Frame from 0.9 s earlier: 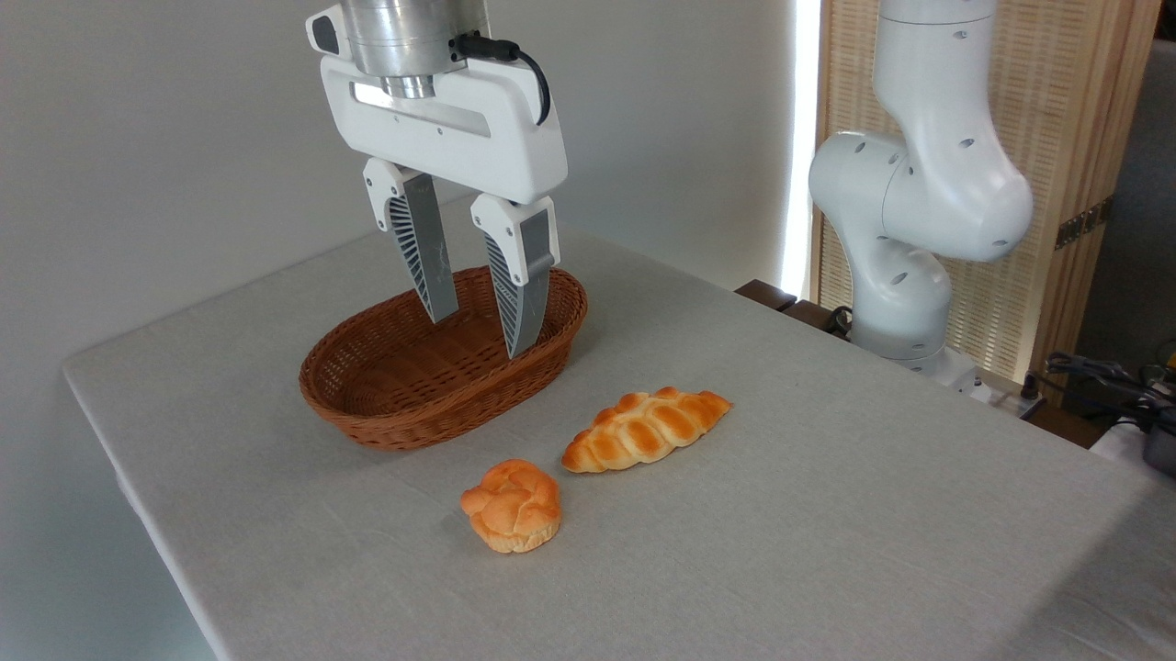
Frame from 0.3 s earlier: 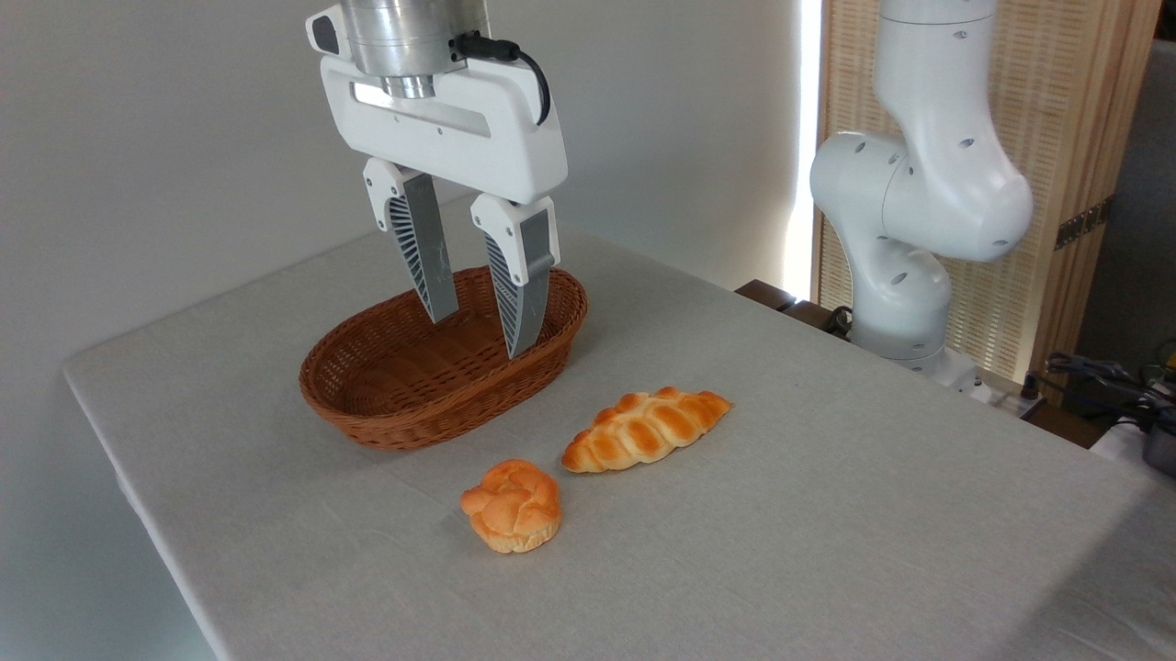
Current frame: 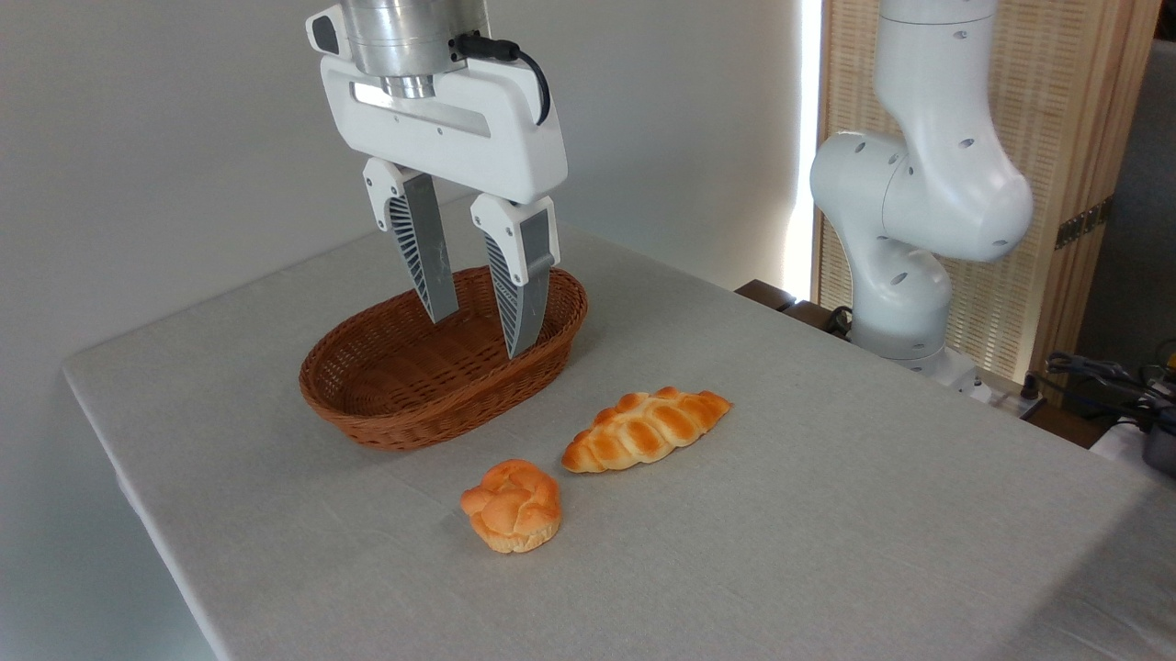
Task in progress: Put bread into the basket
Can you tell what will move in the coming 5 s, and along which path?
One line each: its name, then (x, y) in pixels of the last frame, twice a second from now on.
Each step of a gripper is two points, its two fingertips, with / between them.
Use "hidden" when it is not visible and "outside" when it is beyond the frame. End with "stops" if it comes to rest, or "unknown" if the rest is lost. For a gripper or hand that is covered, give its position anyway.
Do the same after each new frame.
round orange bread bun: (513, 507) (513, 507) (513, 507) (513, 507) (513, 507) (513, 507) (513, 507) (513, 507) (513, 507) (516, 499) (487, 438)
robot gripper: (445, 318)/(522, 353) (443, 316)/(518, 351) (439, 319)/(511, 354) (433, 364)/(499, 406) (447, 393)/(503, 437) (467, 417)/(513, 463) (477, 444)/(516, 492) (485, 457)/(520, 500) (493, 470)/(525, 508) (500, 471)/(530, 505) (469, 407)/(496, 431)

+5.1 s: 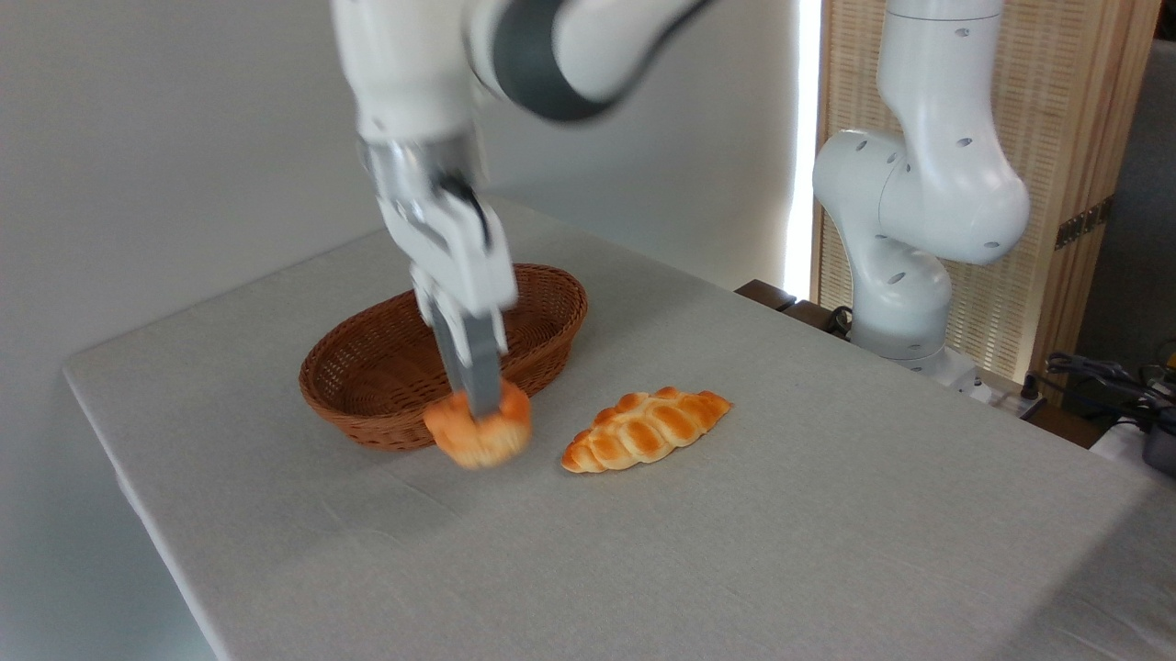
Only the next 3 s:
round orange bread bun: (480, 424) (408, 356) (386, 379) stops
robot gripper: (461, 391)/(487, 413) (391, 330)/(413, 349) (367, 352)/(389, 375) (349, 346)/(378, 382) (382, 323)/(431, 364) (418, 312)/(483, 355) (424, 310)/(491, 354)

